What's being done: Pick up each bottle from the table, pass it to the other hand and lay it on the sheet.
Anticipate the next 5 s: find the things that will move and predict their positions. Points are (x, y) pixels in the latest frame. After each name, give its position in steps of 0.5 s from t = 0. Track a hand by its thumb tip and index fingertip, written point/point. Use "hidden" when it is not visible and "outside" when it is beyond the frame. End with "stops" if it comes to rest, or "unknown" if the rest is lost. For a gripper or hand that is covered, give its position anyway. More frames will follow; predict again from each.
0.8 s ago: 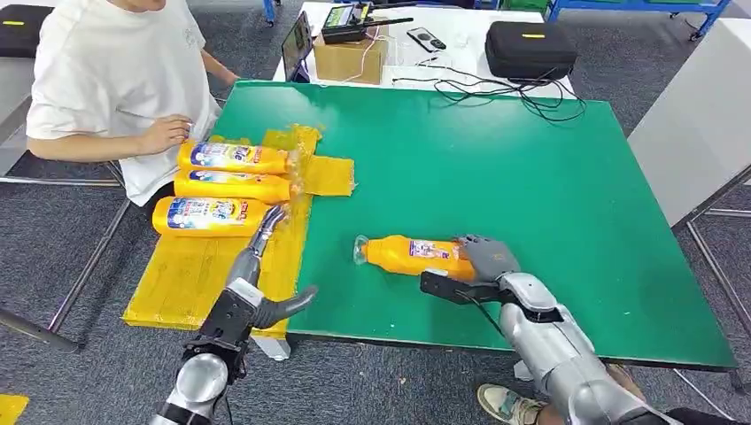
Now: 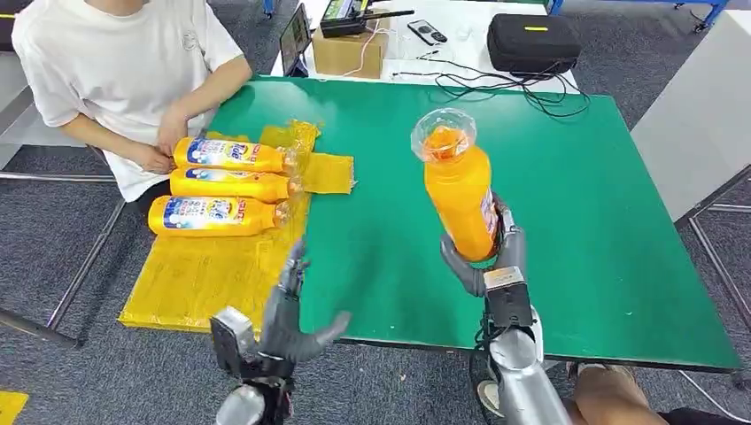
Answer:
orange detergent bottle: (460, 193) (354, 271) (302, 301) (291, 285) (261, 275) (261, 261) stops
left robot hand: (347, 315)/(302, 238) (359, 328)/(316, 237) (357, 331)/(316, 237) (331, 322)/(312, 255) (302, 304)/(280, 238) (270, 288)/(263, 232) (272, 294)/(263, 233) (275, 299)/(263, 233) (283, 305)/(271, 230) (288, 267)/(247, 191) (296, 215)/(222, 152)
right robot hand: (445, 239)/(494, 196) (381, 312)/(380, 253) (351, 342)/(328, 277) (319, 358)/(319, 262) (387, 329)/(392, 255) (478, 315)/(520, 225) (476, 312)/(514, 225) (474, 309)/(508, 224) (472, 308)/(506, 224) (460, 290)/(502, 213) (432, 261)/(490, 196)
human hand (person in white shirt) on the left: (167, 154)/(175, 164) (165, 153)/(174, 164) (163, 152)/(172, 164) (161, 155)/(171, 166) (160, 156)/(168, 166) (160, 155)/(169, 164) (158, 151)/(168, 160) (157, 146)/(166, 157) (153, 142)/(161, 154) (158, 131)/(167, 143) (185, 109)/(196, 114)
human hand (person in white shirt) on the right: (163, 136)/(165, 151) (163, 137)/(165, 152) (160, 138)/(163, 153) (156, 139)/(160, 154) (151, 140)/(156, 153) (153, 139)/(156, 151) (152, 136)/(156, 149) (151, 133)/(155, 146) (147, 132)/(152, 146) (157, 118)/(160, 133) (187, 85)/(189, 97)
human hand (operator with controllers) on the left: outside outside outside outside outside outside outside outside outside (713, 375)/(697, 361) (659, 341)/(624, 330)
human hand (operator with controllers) on the right: outside outside outside outside outside outside outside outside outside (738, 326)/(714, 315) (722, 327)/(679, 315)

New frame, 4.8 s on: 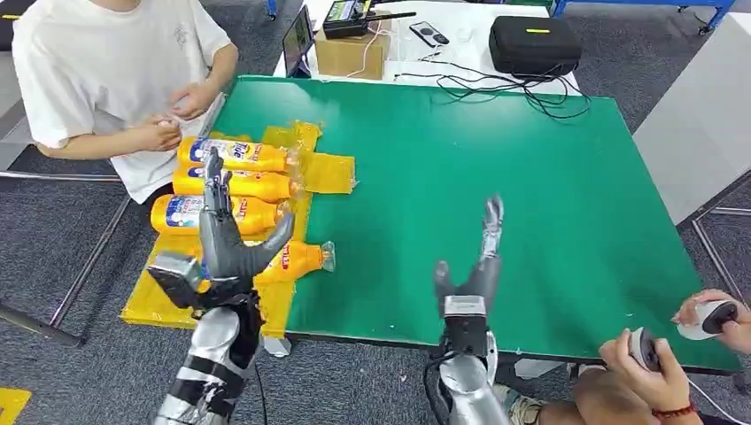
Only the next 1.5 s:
left robot hand: (290, 216)/(215, 149) (305, 214)/(232, 155) (320, 213)/(249, 162) (332, 211)/(263, 167)
right robot hand: (441, 263)/(496, 197) (418, 258)/(481, 194) (395, 252)/(465, 191) (377, 248)/(453, 189)
human hand (person in white shirt) on the left: (169, 117)/(181, 126) (208, 96)/(218, 96) (247, 74)/(255, 67) (278, 56)/(285, 43)
human hand (person in white shirt) on the right: (174, 97)/(174, 112) (207, 66)/(211, 75) (241, 35)/(249, 39) (268, 11)/(279, 9)

